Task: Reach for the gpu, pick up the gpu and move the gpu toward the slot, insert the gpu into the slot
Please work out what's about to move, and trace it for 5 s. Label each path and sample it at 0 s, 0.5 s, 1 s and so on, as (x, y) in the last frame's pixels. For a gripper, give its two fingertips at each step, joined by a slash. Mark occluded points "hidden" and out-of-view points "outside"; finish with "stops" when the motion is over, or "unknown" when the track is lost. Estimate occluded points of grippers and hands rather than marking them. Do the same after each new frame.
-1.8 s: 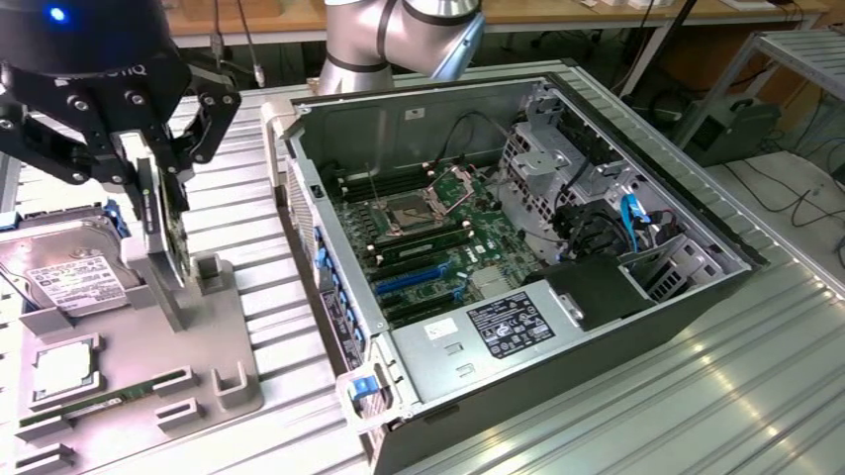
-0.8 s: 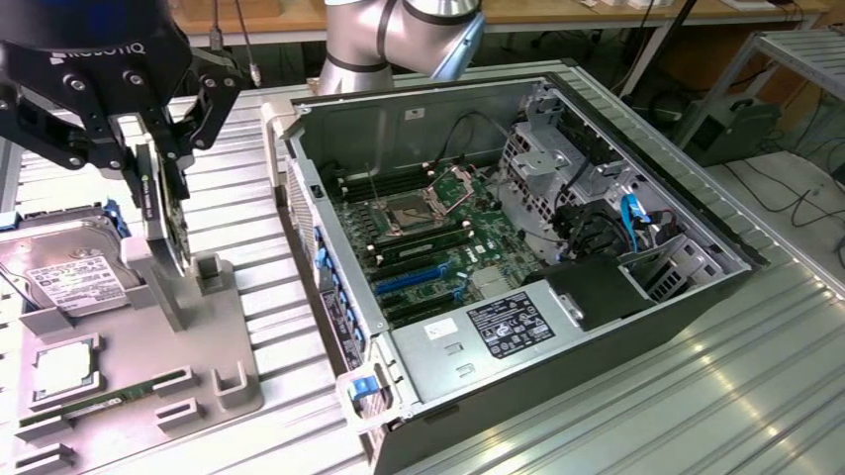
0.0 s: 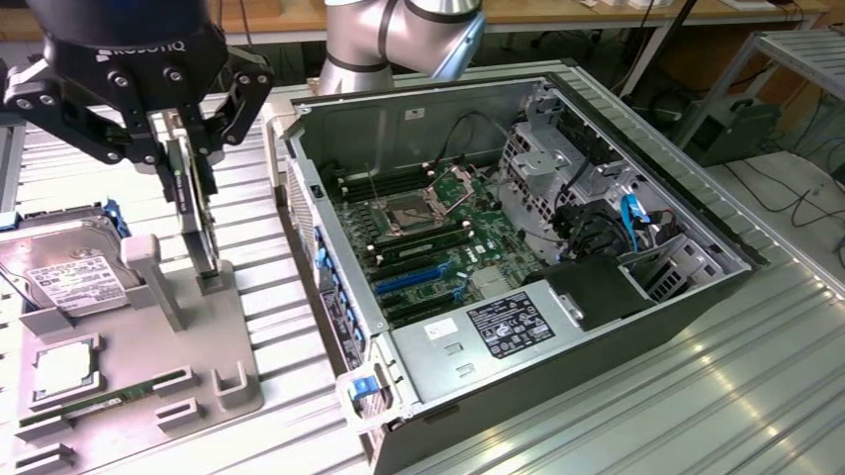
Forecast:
graphics card: (190, 194) (202, 192) (214, 189) (227, 187) (243, 184) (257, 181) (271, 178) (286, 176) (302, 174) (319, 171) (336, 168)
gripper: (206, 186)/(179, 191) (218, 184)/(191, 189) (228, 182)/(202, 187) (242, 179)/(217, 184) (256, 177)/(231, 182) (270, 174)/(245, 179) (283, 172)/(259, 177) (298, 169)/(274, 174) (310, 167)/(287, 171) (326, 164)/(303, 168) (343, 161)/(322, 165)

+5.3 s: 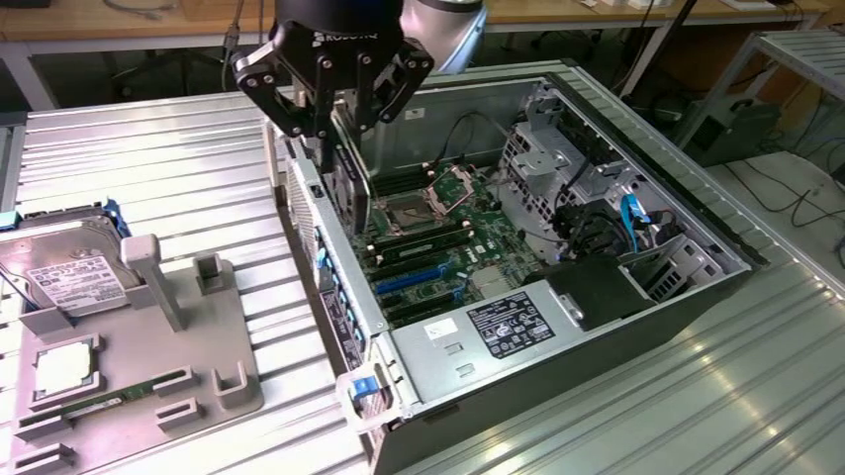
graphics card: (346, 166) (358, 164) (373, 161) (388, 159) (403, 156) (411, 154) (419, 153) (426, 151) (434, 150) (443, 148) (452, 146)
gripper: (352, 160)/(330, 164) (363, 158)/(342, 162) (378, 155)/(358, 159) (394, 152)/(375, 156) (408, 149)/(388, 153) (419, 147)/(400, 151) (427, 146)/(408, 150) (432, 145)/(414, 149) (440, 144)/(422, 147) (447, 143)/(430, 146) (457, 141)/(440, 144)

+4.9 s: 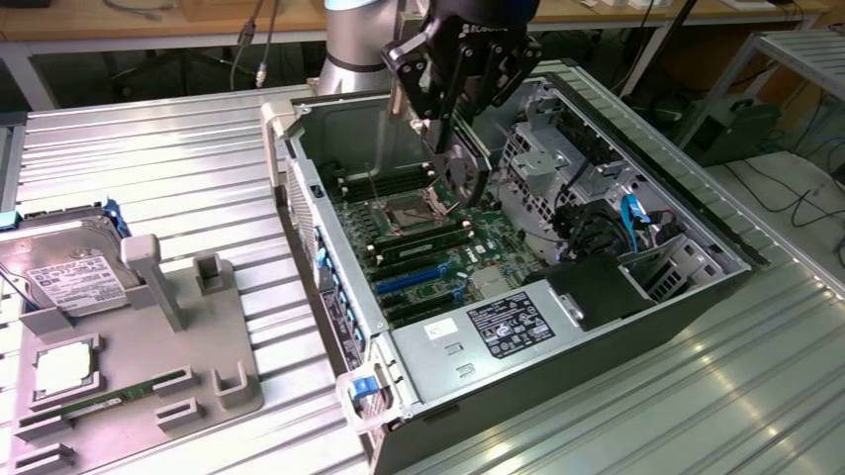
graphics card: (450, 146) (458, 145) (465, 142) (475, 139) (485, 137) (494, 134) (502, 132) stops
gripper: (455, 141)/(438, 145) (462, 139)/(446, 144) (471, 138)/(455, 142) (483, 136)/(467, 140) (491, 134)/(475, 138) (502, 132)/(487, 136) (510, 131)/(495, 135) stops

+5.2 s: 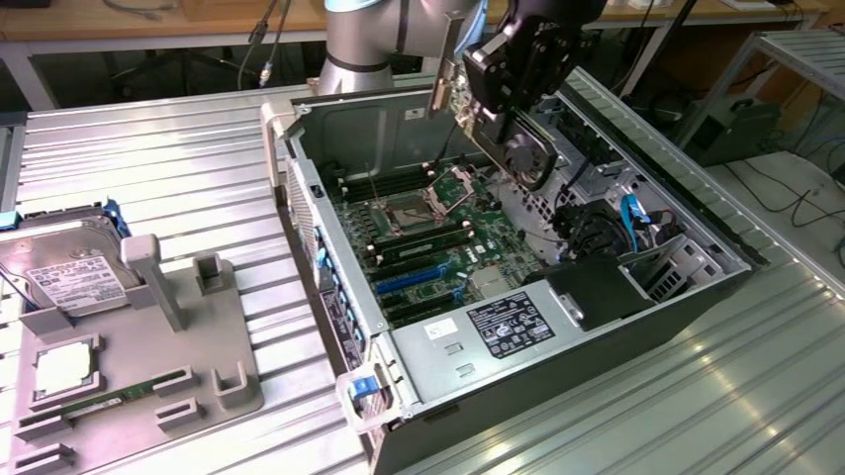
graphics card: (503, 129) (501, 129) (499, 128) (497, 127) (495, 127) (494, 126) (492, 126) stops

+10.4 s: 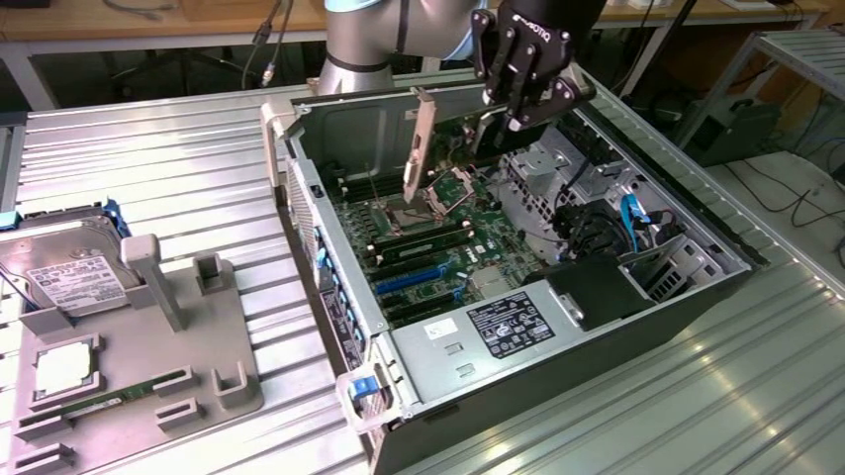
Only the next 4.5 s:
graphics card: (479, 137) (479, 140) (478, 143) (477, 145) (474, 149) (472, 153) (470, 157) (469, 161) stops
gripper: (490, 128)/(502, 140) (489, 130)/(501, 142) (489, 134)/(500, 146) (488, 136)/(499, 148) (486, 142)/(498, 154) (485, 147)/(496, 158) (485, 149)/(495, 161) (484, 154)/(493, 166) stops

